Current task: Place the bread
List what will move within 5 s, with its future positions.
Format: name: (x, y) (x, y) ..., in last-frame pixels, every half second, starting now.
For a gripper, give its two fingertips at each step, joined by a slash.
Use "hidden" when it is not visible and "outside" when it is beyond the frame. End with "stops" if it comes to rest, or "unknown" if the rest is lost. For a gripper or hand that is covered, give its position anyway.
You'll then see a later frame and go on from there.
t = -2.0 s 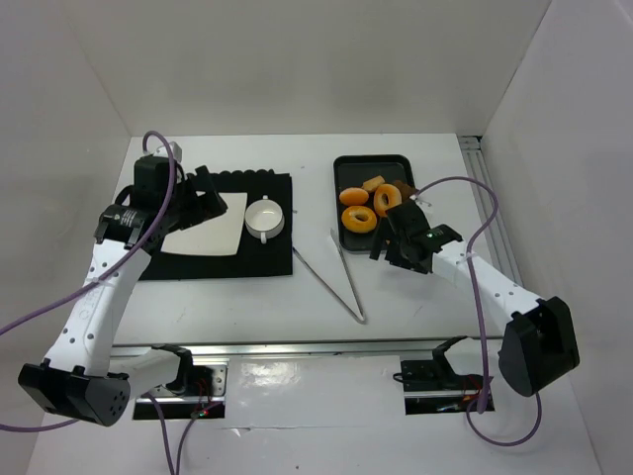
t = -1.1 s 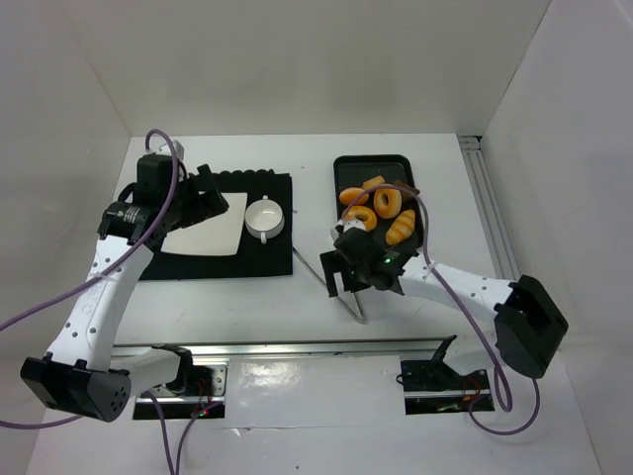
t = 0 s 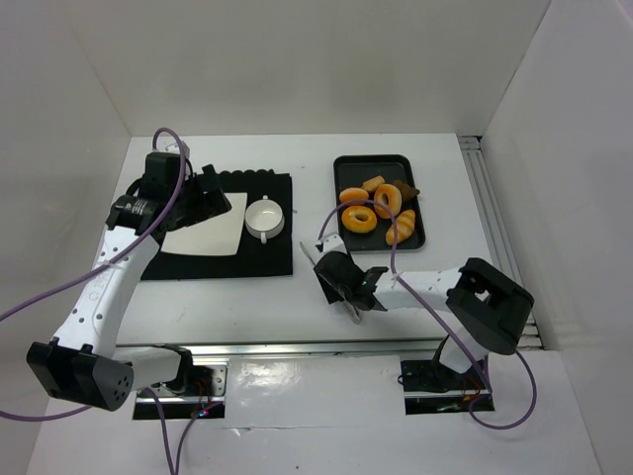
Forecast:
metal tongs: (334, 280) (330, 233) (394, 215) (399, 218) (398, 215) (399, 213) (326, 201) (252, 217) (235, 221) (339, 174) (411, 206)
orange bagel: (388, 200) (388, 200) (388, 200) (388, 200) (388, 200) (386, 197) (299, 179) (221, 207) (207, 211) stops
robot's left gripper: (196, 216)/(229, 205) (194, 216)/(227, 204) (193, 211)/(225, 200) (194, 211)/(226, 199) (194, 210)/(226, 199) (192, 210)/(225, 198) (152, 209)/(185, 191) (137, 212)/(168, 190) (141, 213)/(172, 192) stops
robot's right gripper: (329, 288)/(344, 281) (328, 237)/(334, 235) (387, 221)/(398, 224) (393, 225)/(407, 228) (391, 222)/(408, 225) (395, 218)/(404, 220) (337, 199)/(345, 199) (246, 226)/(252, 224) (229, 226)/(246, 220) (310, 177)/(329, 176) (407, 205)/(424, 213)

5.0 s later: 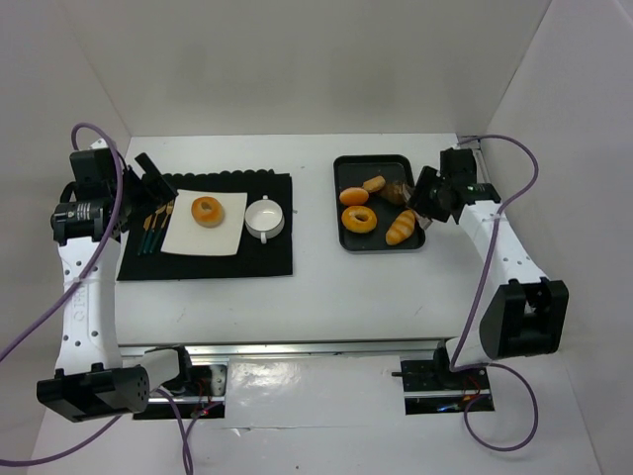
metal tongs: (411, 206) (409, 203) (408, 202) (409, 203) (356, 198) (284, 214) (250, 239) (253, 228) (351, 182) (409, 227) (410, 232)
dark brown croissant: (399, 192) (399, 192) (399, 192) (399, 190) (332, 181) (250, 199) (220, 234) stops
robot's right gripper: (407, 205)/(424, 213) (403, 204)/(419, 214) (402, 202)/(417, 214) (405, 204)/(415, 212) (406, 188)/(418, 195) (280, 220)/(292, 218) (249, 245)/(261, 241) (245, 236)/(263, 231) (354, 184)/(374, 188) (404, 229)/(423, 239) (403, 239)/(415, 246)

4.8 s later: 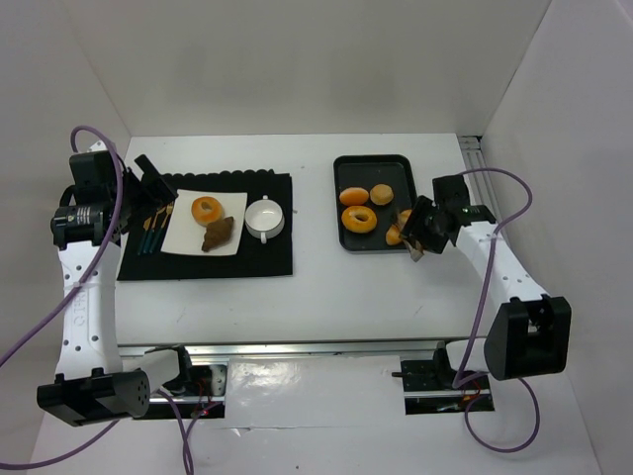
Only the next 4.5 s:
metal tongs: (408, 236) (411, 227) (319, 219) (231, 218) (209, 230) (206, 231) (258, 203) (326, 200) (347, 240) (338, 270)
striped golden bread roll: (401, 228) (397, 216) (297, 209) (203, 211) (183, 227) (188, 237) stops
robot's left gripper: (144, 214)/(174, 193) (144, 214)/(175, 193) (144, 214)/(175, 192) (126, 196)/(158, 172) (124, 196)/(156, 172) (123, 197)/(155, 172) (123, 197)/(155, 172) (123, 199)/(155, 174) (129, 203)/(160, 178) (132, 205)/(163, 181)
robot's right gripper: (402, 236)/(420, 246) (405, 233)/(415, 238) (339, 188)/(349, 190) (224, 227)/(233, 224) (209, 237)/(219, 233) (204, 240)/(222, 233) (220, 208)/(238, 203) (349, 197)/(368, 199) (326, 240)/(344, 236) (324, 271)/(354, 261)

